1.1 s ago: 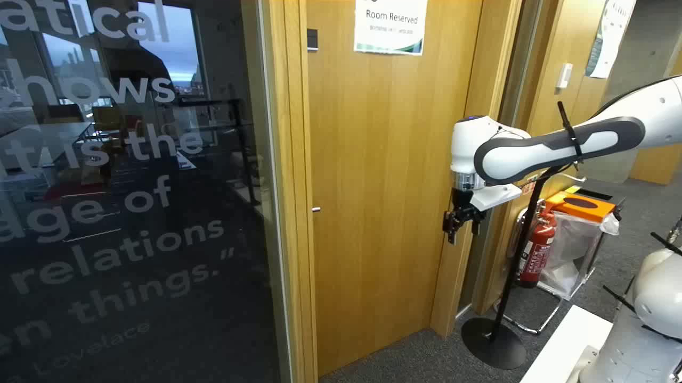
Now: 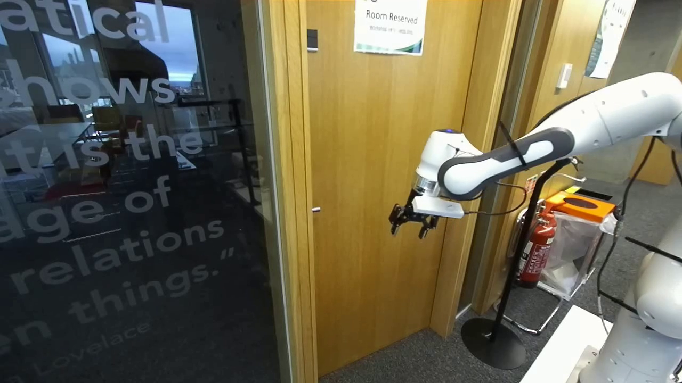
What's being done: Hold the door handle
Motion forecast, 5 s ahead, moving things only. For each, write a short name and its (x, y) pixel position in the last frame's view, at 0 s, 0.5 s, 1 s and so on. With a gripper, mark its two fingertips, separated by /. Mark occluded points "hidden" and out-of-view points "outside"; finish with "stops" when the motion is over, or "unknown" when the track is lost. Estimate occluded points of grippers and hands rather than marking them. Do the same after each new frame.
gripper: (420, 237)/(395, 234) (386, 232)/(363, 224) (386, 233)/(363, 225) (361, 231)/(340, 219) (340, 217)/(320, 204) (335, 206)/(317, 193) (334, 213)/(314, 200) (333, 212)/(314, 199) (330, 215)/(315, 200) (331, 219)/(316, 204) (331, 221)/(317, 206)

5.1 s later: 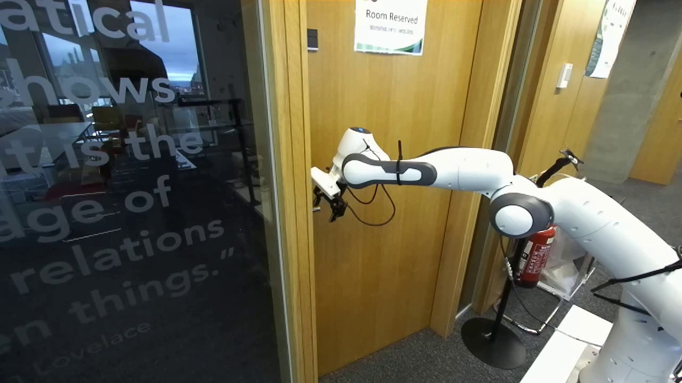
gripper: (331, 221)/(317, 207) (328, 228)/(313, 214) (330, 224)/(314, 211) (331, 221)/(314, 207) (332, 227)/(315, 214) (331, 214)/(313, 200) (332, 207)/(314, 194) (333, 219)/(315, 207) (332, 219)/(314, 206) (329, 216)/(310, 204) (333, 209)/(311, 198)

